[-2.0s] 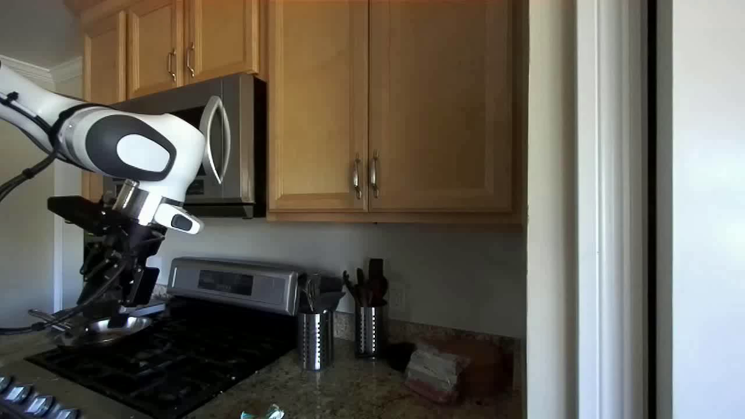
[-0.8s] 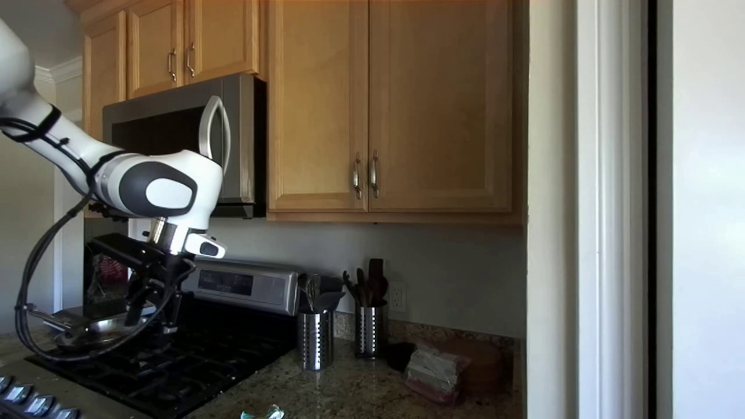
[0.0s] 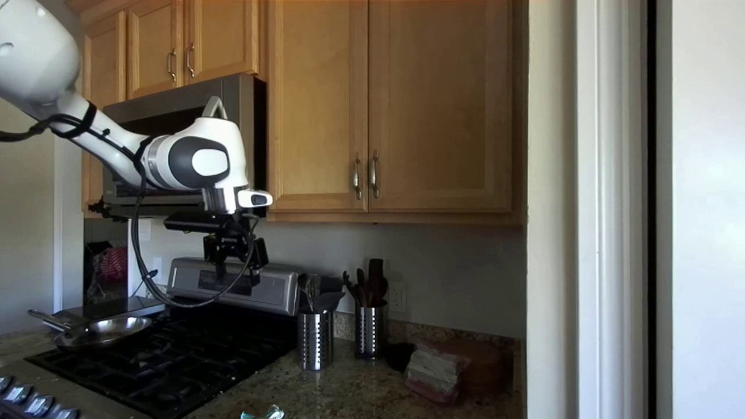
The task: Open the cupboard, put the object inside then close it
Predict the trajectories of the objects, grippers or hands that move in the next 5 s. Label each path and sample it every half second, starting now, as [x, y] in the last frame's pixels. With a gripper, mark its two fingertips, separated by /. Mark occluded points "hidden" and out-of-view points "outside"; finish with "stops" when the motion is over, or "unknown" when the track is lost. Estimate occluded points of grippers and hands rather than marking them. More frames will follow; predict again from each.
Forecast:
gripper: [256, 284]/[225, 280] [285, 241]/[256, 240] [286, 241]/[256, 240] [310, 201]/[282, 202] [337, 182]/[309, 185] [347, 174]/[322, 179] [359, 173]/[330, 180] [361, 177]/[338, 180] [367, 183]/[350, 186] [369, 180]/[350, 183] [371, 171]/[341, 176]

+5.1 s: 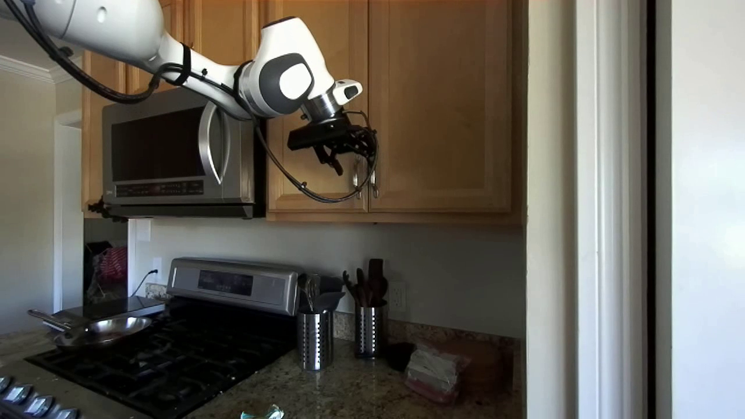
gripper: [373, 168]/[343, 173] [380, 177]/[355, 180] [384, 184]/[363, 186] [379, 179]/[372, 180] [378, 179]/[373, 180] [371, 172]/[366, 173] [377, 150]/[374, 153] [374, 151]/[372, 154] [373, 153]/[373, 154] [375, 152]/[374, 152] [373, 147]/[372, 152]

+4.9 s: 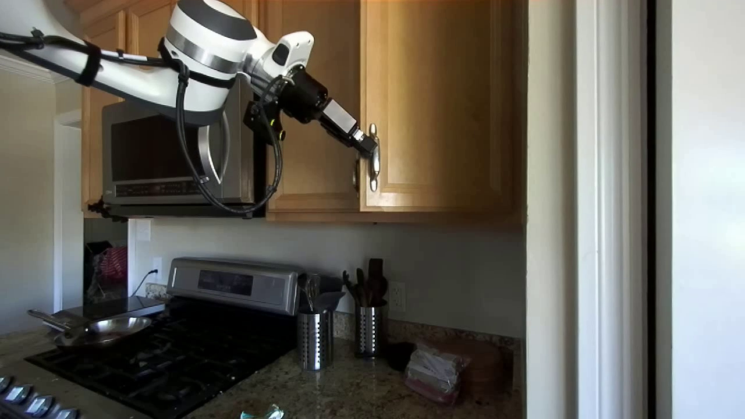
wooden cupboard door with metal handle: [436, 105] [436, 105] [436, 105] [436, 105] [436, 105] [436, 105] [436, 105] [437, 105] [445, 105] [463, 105] [491, 105]
gripper: [374, 148]/[372, 152] [353, 134]/[354, 153] [239, 92]/[241, 122] [229, 110]/[228, 127] [285, 171]/[284, 173] [348, 233]/[348, 233] [379, 218]/[378, 218] [402, 204]/[402, 204] [418, 188]/[418, 188] [429, 175]/[428, 175] [403, 179]/[402, 181]

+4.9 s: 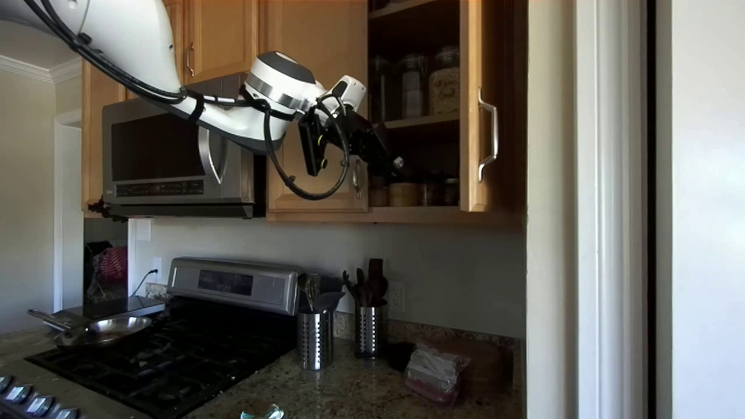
wooden cupboard door with metal handle: [487, 105] [516, 105] stops
gripper: [410, 176]/[410, 177] [358, 198]/[352, 206] [329, 236]/[311, 238] [300, 272]/[275, 267] [281, 293]/[255, 288] [269, 308]/[242, 305] [267, 311]/[241, 307] [255, 354]/[228, 347] [243, 402]/[216, 387] outside/[215, 412] outside/[224, 418]

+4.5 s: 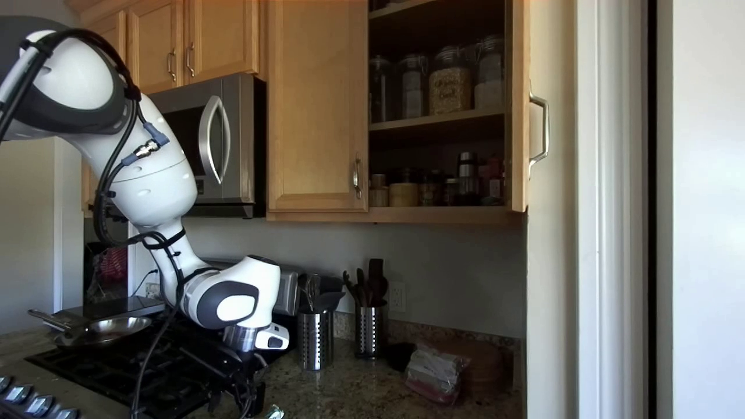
small yellow and white packet: [265, 416] [265, 416] [265, 416] [265, 416] [266, 416] [270, 417] [279, 399] [297, 363] [317, 327] [337, 285] [343, 268]
gripper: outside/[215, 411] outside/[224, 417] outside outside/[251, 418] outside outside/[267, 416] [271, 399]/[268, 397] [291, 361]/[288, 360] [314, 322]/[311, 322] [333, 277]/[330, 277] [340, 253]/[338, 253]

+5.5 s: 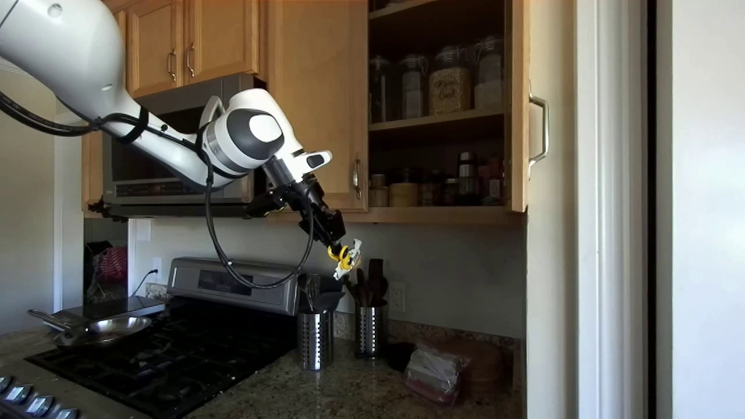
small yellow and white packet: [346, 258] [358, 244] [375, 211] [387, 172] [395, 159] [397, 160] [399, 163] [402, 173] stops
gripper: [340, 253]/[338, 253] [348, 247]/[346, 247] [371, 209]/[369, 210] [382, 162]/[379, 163] [392, 155]/[390, 156] [398, 159]/[396, 159] [397, 161]/[395, 161] [408, 164]/[403, 163] [420, 142]/[402, 143] [420, 131]/[393, 135] [398, 167]/[368, 170]

